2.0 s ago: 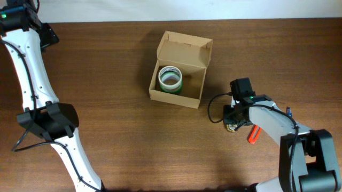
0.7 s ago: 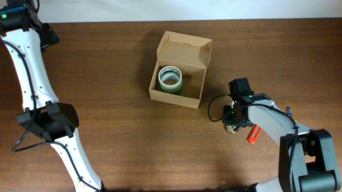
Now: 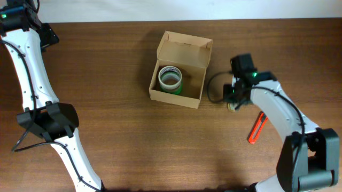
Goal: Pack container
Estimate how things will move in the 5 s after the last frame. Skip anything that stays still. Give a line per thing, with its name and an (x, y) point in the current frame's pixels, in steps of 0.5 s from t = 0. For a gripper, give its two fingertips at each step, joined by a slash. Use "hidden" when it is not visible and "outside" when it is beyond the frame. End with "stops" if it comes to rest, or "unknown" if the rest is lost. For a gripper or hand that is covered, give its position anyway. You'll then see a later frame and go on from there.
correction tape dispenser: (232, 102) (224, 81) (211, 67) (191, 76) (189, 83) (189, 87) (189, 89) stops
robot's right gripper: (230, 98)/(235, 99) (227, 65)/(236, 64) (200, 62)/(208, 60) (185, 73)/(193, 74) (186, 78)/(193, 80) (186, 83)/(193, 86) (187, 85)/(197, 88) (183, 80)/(194, 82) (182, 62)/(194, 63) (217, 61)/(234, 62) (283, 95)/(302, 102)

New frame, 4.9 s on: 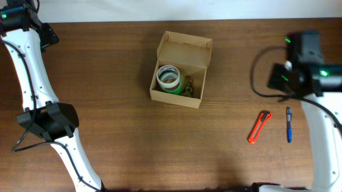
orange utility knife: (259, 127) (259, 127) (259, 127) (259, 126) (258, 126) (259, 122) (261, 101) (241, 74) (199, 77) (184, 75) (181, 75)
robot's right gripper: (278, 82)/(298, 88) (268, 121)/(284, 130) (259, 120)/(271, 130) (251, 124)/(262, 133) (252, 125)/(258, 129) (254, 126)/(257, 127) (263, 100)/(266, 102) (237, 74)/(240, 74) (191, 86)/(192, 84) (183, 68)/(185, 66) (186, 76)/(188, 73)

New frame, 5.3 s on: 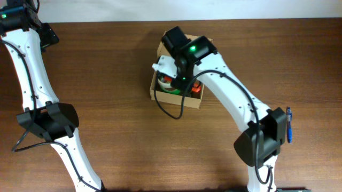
orange utility knife: (180, 83) (178, 87) (178, 88) (178, 89) (177, 90) hidden hidden hidden hidden hidden hidden
robot's right gripper: (181, 84)/(182, 81) (179, 89)/(179, 87) (177, 86)/(178, 84) (178, 89)/(179, 88) (178, 93)/(179, 87) (177, 93)/(179, 87) (166, 72)/(175, 62) (243, 58)/(259, 57) (276, 113)/(289, 115) (276, 123)/(289, 127) (286, 124)/(299, 128)

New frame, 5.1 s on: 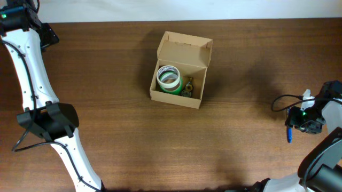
correction tape dispenser: (188, 89) (188, 89) (188, 89) (188, 89) (188, 89) (188, 89) (188, 89) hidden hidden hidden (185, 95)
blue pen: (289, 125) (289, 125) (290, 124) (283, 104) (255, 71) (201, 59) (183, 70) (180, 85) hidden hidden hidden
robot's right gripper: (286, 124)/(299, 128) (285, 129)/(295, 132) (289, 129)/(289, 129) (282, 113)/(282, 113) (257, 64)/(257, 64) (195, 65)/(195, 64) (186, 74)/(186, 74) (180, 85)/(180, 85) (181, 99)/(181, 98) (178, 101)/(179, 93) (172, 85)/(175, 74)

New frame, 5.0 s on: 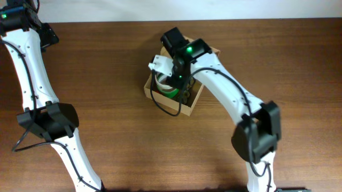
correction tape dispenser: (185, 95) (184, 95) (184, 95) (184, 95) (184, 94) (185, 92) (185, 91) (185, 91) (185, 91) (187, 90) (189, 89)
robot's left gripper: (19, 56)/(47, 43) (19, 56)/(47, 43) (19, 56)/(47, 43) (39, 48)/(63, 32) (84, 52)/(93, 48) (102, 66)/(111, 64) (129, 75)/(131, 74) (134, 81)/(134, 81) (148, 87)/(148, 87) (153, 91)/(153, 91) (132, 66)/(132, 66)
robot's right gripper: (172, 85)/(175, 74) (196, 47)/(206, 42) (244, 58)/(247, 59) (229, 65)/(230, 66) (219, 66)/(219, 66) (211, 50)/(212, 51) (215, 48)/(216, 48) (232, 42)/(232, 42) (231, 42)/(232, 42) (231, 43)/(231, 43) (230, 52)/(230, 52)

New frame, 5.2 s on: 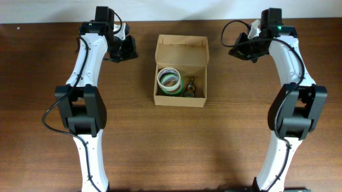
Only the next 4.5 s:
correction tape dispenser: (190, 89) (190, 89) (190, 89) (189, 88) (189, 87) (188, 85) (186, 84) (185, 83) hidden hidden
cardboard box with hinged lid: (181, 70) (181, 70) (181, 69) (180, 67) (179, 64) (178, 67) (177, 72) (175, 76) (176, 82) (176, 82)
robot's left gripper: (139, 55)/(139, 55) (150, 56)/(150, 56) (157, 51)/(157, 51) (161, 51)/(161, 51) (161, 48)/(161, 48) (162, 34)/(162, 34) (160, 39)/(160, 39) (158, 42)/(158, 42) (154, 59)/(154, 59) (157, 71)/(157, 71)
robot's right gripper: (229, 52)/(229, 52) (214, 59)/(214, 59) (210, 61)/(210, 61) (204, 57)/(204, 57) (199, 53)/(199, 53) (198, 49)/(198, 49) (199, 39)/(199, 39) (192, 45)/(192, 45) (196, 52)/(196, 52) (200, 67)/(200, 67)

